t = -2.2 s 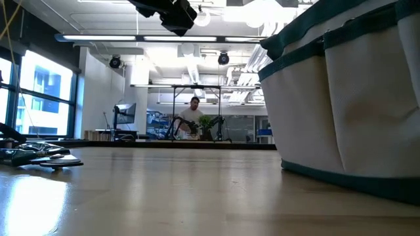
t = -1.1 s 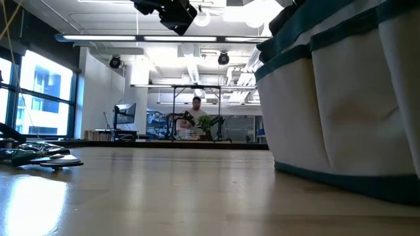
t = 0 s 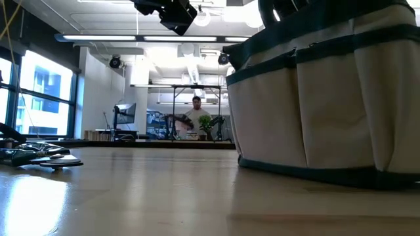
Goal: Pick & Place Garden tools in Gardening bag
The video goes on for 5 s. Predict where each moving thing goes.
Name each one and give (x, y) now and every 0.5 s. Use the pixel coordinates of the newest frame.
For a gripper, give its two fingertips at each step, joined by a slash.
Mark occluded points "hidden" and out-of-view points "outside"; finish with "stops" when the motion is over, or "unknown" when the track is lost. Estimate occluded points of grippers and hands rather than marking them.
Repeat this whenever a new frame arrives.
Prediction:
wooden-handled trowel: hidden hidden hidden hidden hidden hidden hidden hidden (39, 147) (56, 140) (83, 129)
robot's left gripper: (188, 21)/(169, 4) (129, 76)/(113, 64) (73, 69)/(48, 50) (68, 78)/(65, 81) (23, 100)/(29, 108) (27, 129)/(38, 134) (12, 133)/(24, 140) (17, 148)/(31, 153) (27, 150)/(35, 154) (42, 150)/(44, 152) (88, 131)/(90, 132)
robot's right gripper: (278, 5)/(262, 27) outside outside outside outside/(282, 22) (307, 4)/(284, 28) (309, 10)/(286, 33) (309, 8)/(286, 32) (309, 8)/(286, 32) (307, 6)/(284, 30) outside/(277, 16)

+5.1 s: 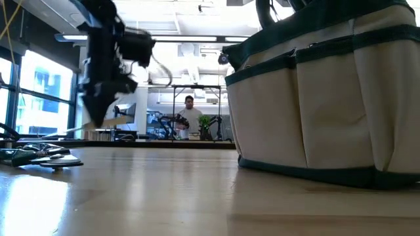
wooden-handled trowel: (89, 127) (142, 76) (165, 23) (177, 11) (183, 9) (186, 13) (192, 19) (193, 19) (195, 20) stops
robot's left gripper: (97, 125)/(98, 125) (149, 73)/(150, 72) outside outside outside outside outside stops
robot's right gripper: outside/(274, 19) (258, 12)/(257, 23) outside/(250, 6) outside outside outside outside outside outside outside outside

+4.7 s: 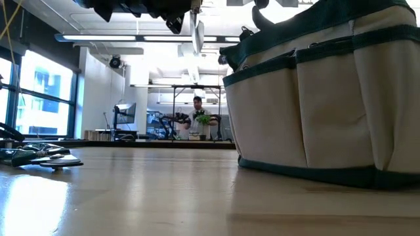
wooden-handled trowel: (196, 19) (198, 18) (196, 19) (195, 20) (195, 20) (194, 20) (193, 22) (195, 27) (205, 21) hidden hidden
robot's left gripper: outside outside (199, 2)/outside (199, 2)/outside (199, 2)/outside (199, 4)/(197, 0) (198, 6)/(196, 2) (199, 9)/(195, 0) (201, 17)/(197, 9) (195, 45)/(194, 40) (183, 69)/(181, 65)
robot's right gripper: outside outside outside outside/(190, 2) outside/(190, 2) outside/(189, 4) outside/(188, 3) (186, 3)/(188, 7) outside/(194, 2) outside outside

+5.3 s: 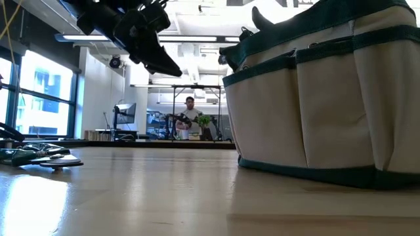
wooden-handled trowel: hidden hidden hidden hidden (304, 1) (301, 5) (296, 7) (292, 9) (289, 13) stops
robot's right gripper: outside outside outside outside outside outside (282, 21)/(278, 27) (287, 48)/(285, 51) (287, 56)/(285, 60) (284, 61)/(282, 65) (287, 37)/(282, 42)

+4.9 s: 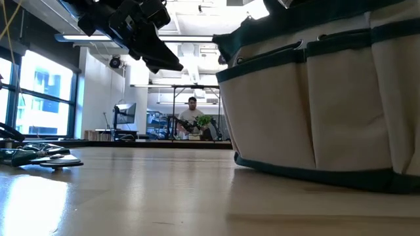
robot's left gripper: (181, 68)/(178, 62) (181, 68)/(178, 62) (181, 68)/(178, 62) (181, 67)/(177, 60) (180, 67)/(177, 61) (180, 67)/(177, 61) (180, 67)/(177, 61) (179, 68)/(176, 62) (153, 79)/(146, 71) (98, 94)/(92, 86) (76, 96)/(65, 88)
robot's right gripper: (286, 41)/(282, 47) outside/(285, 4) outside (285, 22)/(276, 32) (292, 41)/(283, 50) (299, 41)/(281, 60) (286, 22)/(268, 42) outside outside outside/(289, 2) outside/(289, 6)

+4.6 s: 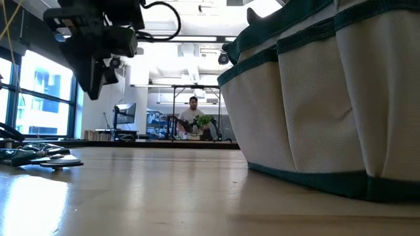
robot's left gripper: (94, 98)/(88, 91) (74, 95)/(61, 87) (74, 96)/(57, 93) (78, 113)/(61, 111) (72, 133)/(54, 132) (66, 133)/(47, 131) (59, 136)/(39, 133) (56, 141)/(35, 138) (52, 141)/(30, 138) (49, 149)/(27, 146) (39, 157)/(14, 154)

